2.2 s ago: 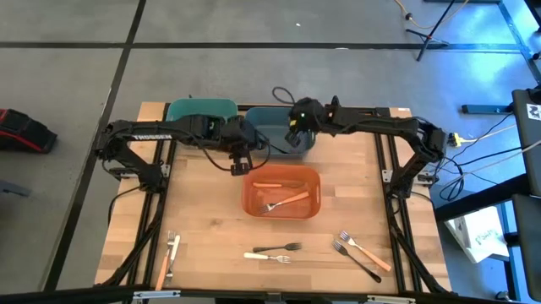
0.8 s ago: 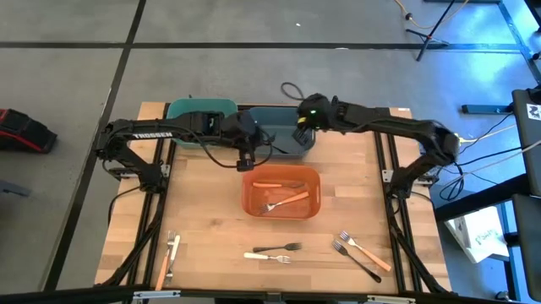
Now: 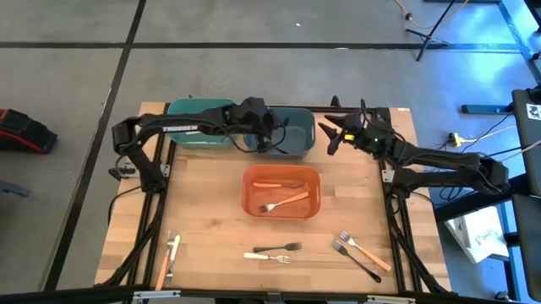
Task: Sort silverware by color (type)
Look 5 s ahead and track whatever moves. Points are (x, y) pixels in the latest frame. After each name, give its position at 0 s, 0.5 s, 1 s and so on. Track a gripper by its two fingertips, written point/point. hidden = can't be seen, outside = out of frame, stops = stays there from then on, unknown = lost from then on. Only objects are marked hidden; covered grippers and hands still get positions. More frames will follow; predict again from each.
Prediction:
robot's left gripper: (278, 127)/(278, 127) (276, 134)/(276, 137) (277, 148)/(277, 156) (266, 218)/(265, 226) (271, 240)/(270, 248) (278, 247)/(276, 255) (276, 248)/(274, 255) (275, 247)/(274, 253) (274, 250)/(274, 253) (277, 246)/(276, 251) (276, 236)/(276, 244)
robot's right gripper: (320, 123)/(325, 117) (308, 139)/(312, 132) (302, 148)/(304, 139) (300, 157)/(301, 148) (300, 158)/(301, 150) (300, 157)/(302, 148) (300, 167)/(301, 158) (300, 171)/(301, 162) (301, 180)/(301, 170) stops

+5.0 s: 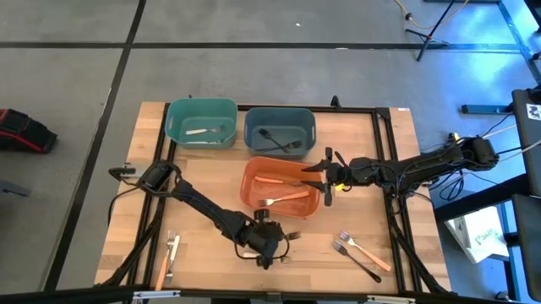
black fork: (277, 241) (277, 241) (277, 241) (274, 249) (275, 238) (277, 214) (282, 178) (278, 142) (276, 121) (275, 121) (271, 129)
robot's left gripper: (276, 236)/(276, 244) (275, 237)/(276, 242) (274, 241)/(274, 242) (271, 249)/(270, 250) (271, 238)/(271, 239) (271, 215)/(271, 216) (280, 177)/(280, 178) (279, 139)/(279, 140) (275, 114)/(275, 115) (275, 123)/(275, 124) (271, 129)/(271, 130)
robot's right gripper: (301, 181)/(301, 171) (301, 181)/(301, 171) (301, 181)/(302, 172) (301, 181)/(301, 171) (299, 179)/(300, 170) (303, 156)/(307, 147) (311, 134)/(317, 127) (317, 123)/(324, 116) (313, 129)/(318, 122) (309, 135)/(314, 127) (309, 134)/(313, 127)

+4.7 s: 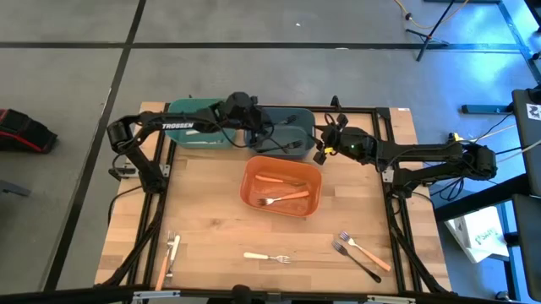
black fork: (274, 124) (270, 132) (270, 139) stops
robot's left gripper: (274, 125)/(274, 126) (272, 129)/(272, 130) (273, 122)/(274, 129) (269, 142)/(269, 150) (262, 193)/(259, 201) (255, 213)/(252, 221) (254, 241)/(251, 249) (261, 252)/(259, 259) (261, 252)/(258, 259) (259, 252)/(258, 254) (256, 253)/(255, 257)
robot's right gripper: (309, 135)/(314, 127) (309, 134)/(313, 127) (309, 134)/(313, 127) (308, 134)/(313, 126) (306, 134)/(311, 126) (299, 155)/(301, 146) (297, 172)/(299, 162) (297, 182)/(299, 172) (293, 182)/(295, 172) stops

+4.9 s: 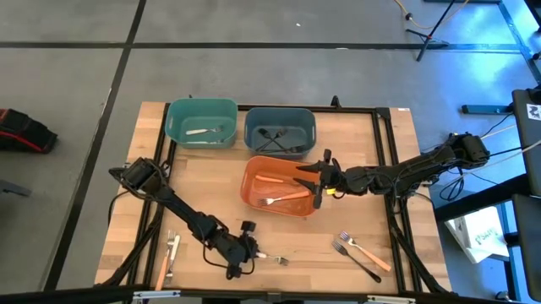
white-handled fork: (265, 256) (260, 254) (264, 237) (269, 219) (275, 202) (280, 190) (281, 187) (280, 188) (278, 188) (276, 186) (274, 183)
robot's left gripper: (257, 253)/(256, 256) (253, 251)/(252, 255) (252, 243)/(251, 247) (259, 218)/(259, 222) (270, 196)/(270, 200) (274, 186)/(273, 189) (274, 183)/(273, 187) (271, 185)/(270, 189) (271, 185)/(271, 189) (273, 183)/(272, 186) (269, 181)/(268, 184)
robot's right gripper: (293, 178)/(296, 169) (293, 178)/(296, 169) (293, 178)/(296, 169) (293, 176)/(296, 166) (298, 162)/(303, 153) (300, 152)/(306, 144) (300, 141)/(306, 133) (301, 143)/(306, 136) stops

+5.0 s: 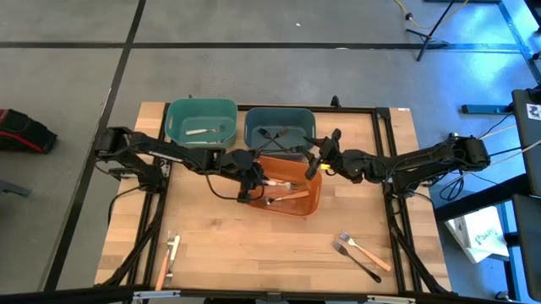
white-handled fork: (274, 183) (240, 149) (219, 132) (206, 124) (205, 129) (208, 131) stops
robot's left gripper: (269, 181)/(268, 184) (240, 148)/(240, 151) (216, 127)/(218, 130) (201, 127)/(203, 130) (201, 128)/(202, 131) (203, 130)/(205, 132) (204, 126)/(207, 129) (214, 127)/(217, 133) (218, 179)/(219, 185) (206, 201)/(207, 207) (184, 217)/(188, 222)
robot's right gripper: (298, 145)/(304, 138) (299, 144)/(304, 137) (299, 145)/(304, 137) (299, 145)/(304, 138) (299, 145)/(304, 138) (299, 145)/(304, 138) (299, 145)/(304, 138) (299, 145)/(304, 138) (299, 145)/(304, 138) (299, 145)/(304, 138) (292, 160)/(295, 152)

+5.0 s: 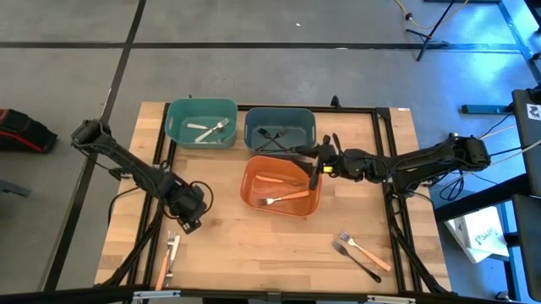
white-handled utensil: (172, 258) (172, 258) (172, 258) (170, 259) (173, 258) (176, 252) (179, 245) (183, 238) (187, 231) (192, 230) (194, 233)
robot's left gripper: (184, 217)/(188, 222) (175, 229)/(179, 234) (172, 245)/(175, 251) (172, 248)/(175, 254) (179, 245)/(181, 250) (187, 244)/(188, 248) (190, 236)/(191, 239) (196, 223)/(197, 227) (195, 222)/(197, 229) (195, 225)/(195, 227) (203, 228)/(203, 228)
robot's right gripper: (292, 160)/(295, 152) (288, 178)/(289, 169) (288, 177)/(290, 168) (288, 176)/(290, 167) (288, 175)/(290, 167) (288, 175)/(290, 166) (288, 175)/(290, 167) (288, 175)/(290, 166) (288, 175)/(290, 166) (289, 170)/(291, 162) (289, 171)/(291, 162)

